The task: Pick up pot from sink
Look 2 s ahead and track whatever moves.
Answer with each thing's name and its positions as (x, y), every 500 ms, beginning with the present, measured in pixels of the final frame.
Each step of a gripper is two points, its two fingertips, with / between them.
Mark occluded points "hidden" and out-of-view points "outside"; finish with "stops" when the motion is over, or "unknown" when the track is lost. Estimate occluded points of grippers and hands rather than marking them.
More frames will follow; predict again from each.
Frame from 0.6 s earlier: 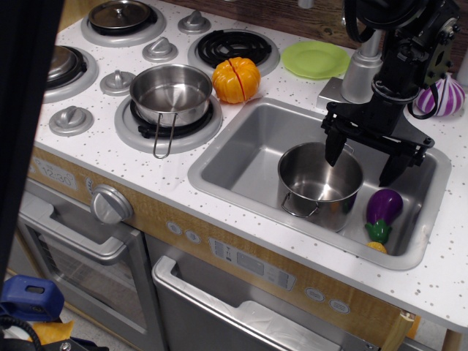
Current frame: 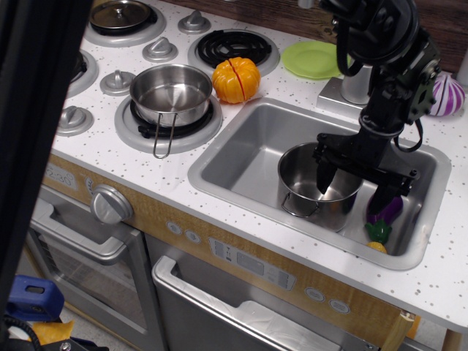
steel pot with two handles: (320, 186) (318, 186) (314, 184) (309, 165) (304, 145)
black robot gripper: (322, 193)/(371, 214) (326, 202)/(361, 218) (335, 210)/(346, 218) (335, 188)/(345, 195) (334, 165)/(344, 173)

